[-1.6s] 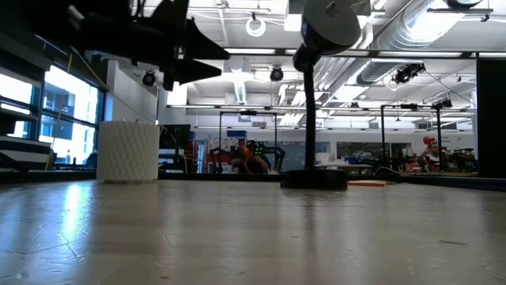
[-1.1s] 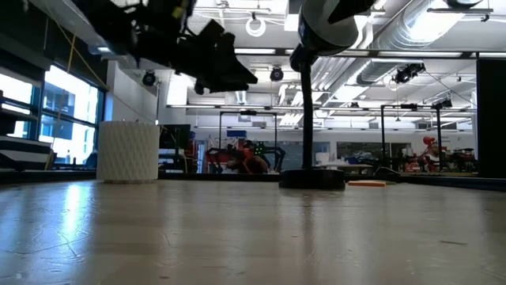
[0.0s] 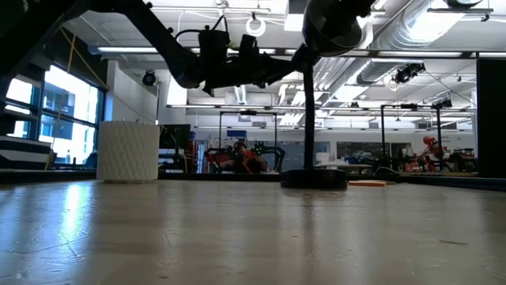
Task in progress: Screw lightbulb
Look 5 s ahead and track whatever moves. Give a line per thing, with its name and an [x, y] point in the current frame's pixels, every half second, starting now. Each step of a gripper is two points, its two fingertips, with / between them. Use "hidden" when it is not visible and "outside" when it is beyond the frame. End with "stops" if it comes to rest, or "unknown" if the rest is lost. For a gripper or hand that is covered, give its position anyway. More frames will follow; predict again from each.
black gooseneck desk lamp: [319, 91] [326, 90] [332, 90] [337, 89] [342, 87] [348, 86] [345, 87] stops
white lightbulb: [335, 17] [341, 16] [346, 15] [352, 13] [356, 11] [362, 10] [361, 15] [360, 19] stops
robot's left gripper: [297, 66]/[297, 62] [300, 61]/[300, 56] [300, 62]/[300, 57] [303, 61]/[302, 55] [302, 55]/[299, 49] [305, 51]/[303, 48] [307, 57]/[305, 53] [304, 60]/[301, 55] [295, 66]/[293, 63] [279, 74]/[276, 72] [301, 73]/[298, 72]
robot's right gripper: [318, 43]/[327, 32] [316, 42]/[329, 36] [314, 35]/[334, 42] [321, 27]/[338, 34] [328, 26]/[340, 27] [333, 22]/[339, 17] [332, 21]/[338, 16] [326, 19]/[335, 17] [332, 1]/[342, 1] outside [349, 19]/[364, 24]

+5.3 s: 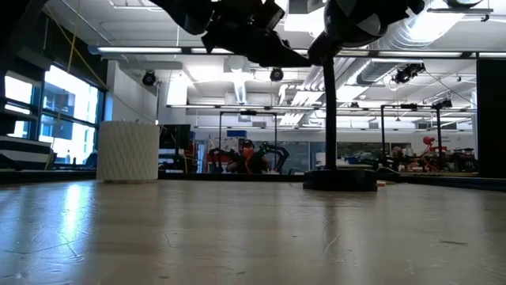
white lightbulb: [364, 19] hidden hidden hidden hidden [349, 2] stops
robot's left gripper: [311, 64]/[308, 63] [289, 89]/[286, 90] [265, 128]/[260, 129] [291, 78]/[286, 76] [269, 43]/[262, 24] outside [305, 14]/outside [319, 10]/outside [318, 2]/outside [318, 7]/outside [317, 12]/outside
robot's right gripper: [346, 27]/[361, 34] [351, 23]/[362, 29] outside outside outside/[350, 5] outside/[339, 13] outside/[339, 14] outside/[339, 17] stops

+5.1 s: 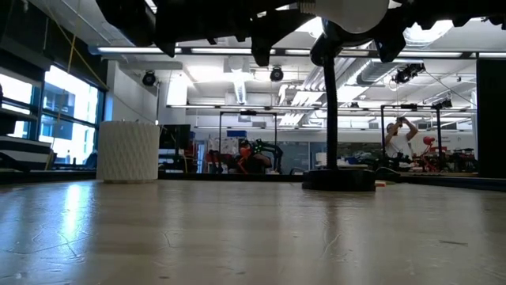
white lightbulb: [348, 6] [349, 3] [349, 2] [349, 3] [349, 1] [329, 23] [305, 39] [283, 8] [342, 1] [367, 0] hidden
robot's left gripper: [317, 12]/outside [319, 2]/outside outside outside [317, 0]/outside [316, 10]/outside [271, 37]/[270, 26] [256, 10]/outside outside outside outside
robot's right gripper: outside/[338, 19] outside/[338, 18] outside/[338, 18] outside/[339, 17] outside/[337, 15] outside outside outside outside outside outside

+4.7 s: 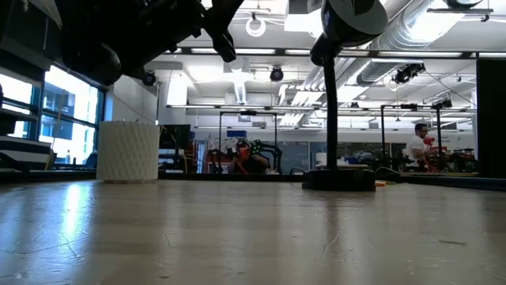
white lightbulb: [364, 1] hidden hidden hidden hidden [356, 6] [359, 9] [359, 13] [357, 15] stops
robot's left gripper: outside outside [270, 36]/[262, 11] [272, 65]/[272, 44] [291, 81]/[289, 70] [307, 76]/[303, 68] [318, 45]/[312, 38] [318, 33]/[310, 25] [314, 18]/[303, 11] [315, 31]/[309, 27] [318, 88]/[316, 85]
robot's right gripper: outside outside outside outside [356, 17]/[359, 4] [349, 26]/[352, 14] [344, 32]/[347, 21] [344, 43]/[348, 33] [340, 43]/[350, 36] [335, 42]/[353, 44] [333, 41]/[351, 43]

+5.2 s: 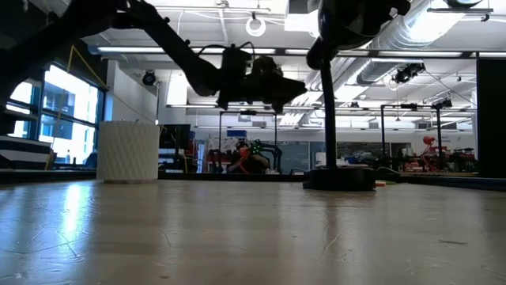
black gooseneck desk lamp: [339, 89] [339, 89] [339, 89] [338, 89] [335, 89] [333, 89] [330, 89] [327, 89] [323, 88] stops
white lightbulb: [353, 17] [353, 17] [353, 17] [353, 17] [352, 17] [350, 17] [346, 16] [343, 16] [338, 14] [338, 12] [337, 10]
robot's left gripper: [307, 89]/[305, 85] [303, 76]/[298, 66] [309, 81]/[300, 65] [326, 69]/[312, 53] [323, 63]/[306, 48] [319, 59]/[304, 44] [327, 53]/[310, 38] [326, 49]/[307, 35] [319, 42]/[301, 28] stops
robot's right gripper: [333, 41]/[351, 43] [333, 41]/[350, 43] [333, 42]/[350, 44] [333, 43]/[350, 45] [333, 43]/[349, 45] [330, 41]/[346, 43] [329, 41]/[344, 42] [324, 36]/[340, 41] [329, 28]/[344, 34] [331, 31]/[340, 32] [327, 19]/[330, 14]

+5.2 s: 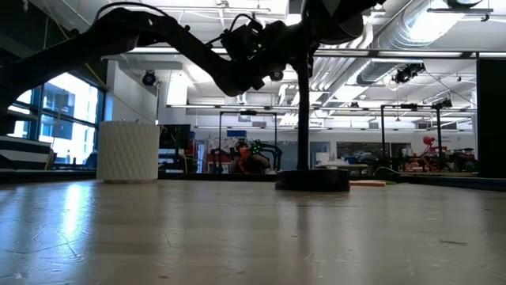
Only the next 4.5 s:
black gooseneck desk lamp: [318, 86] [323, 85] [324, 85] [325, 84] [327, 83] [330, 82] [332, 80] [337, 78] [336, 77] [331, 77]
white lightbulb: [337, 9] [346, 6] [347, 6] [348, 5] [348, 4] [349, 3] [349, 2] hidden hidden hidden
robot's left gripper: [321, 40]/[302, 26] [329, 33]/[309, 19] [330, 33]/[310, 19] [331, 32]/[311, 18] [332, 32]/[312, 17] [332, 30]/[312, 15] [331, 24]/[310, 10] [333, 18]/[312, 5] stops
robot's right gripper: [330, 25]/[332, 15] [334, 31]/[336, 20] [337, 31]/[339, 19] [340, 29]/[342, 18] [337, 31]/[341, 20] [332, 37]/[337, 29] [324, 32]/[337, 35] [330, 2]/[346, 19] [337, 2]/[344, 15] outside

